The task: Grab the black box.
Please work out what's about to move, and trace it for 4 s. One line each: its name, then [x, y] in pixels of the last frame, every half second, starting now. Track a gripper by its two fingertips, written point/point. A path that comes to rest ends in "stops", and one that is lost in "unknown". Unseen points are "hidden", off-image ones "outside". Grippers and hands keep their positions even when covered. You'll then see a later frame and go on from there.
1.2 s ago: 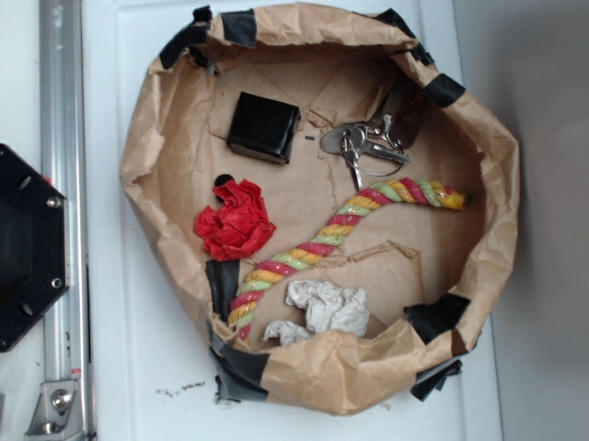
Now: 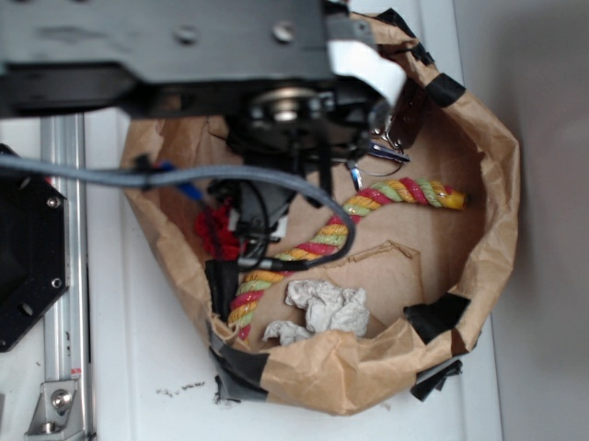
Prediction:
black box: [263, 128] hidden hidden hidden hidden hidden [252, 127] [291, 180] [329, 233]
crumpled red paper: [234, 220] [234, 220] [234, 220] [234, 223] [236, 224] [239, 224] [236, 235] [237, 232] [238, 223]
robot's right gripper: [271, 90]/[269, 187] [276, 76]/[260, 162] [271, 69]/[253, 151] [273, 70]/[255, 151] [296, 94]/[269, 163] [298, 112]/[270, 178] [286, 108]/[263, 172] [348, 142]/[338, 231] [374, 178]/[366, 276]

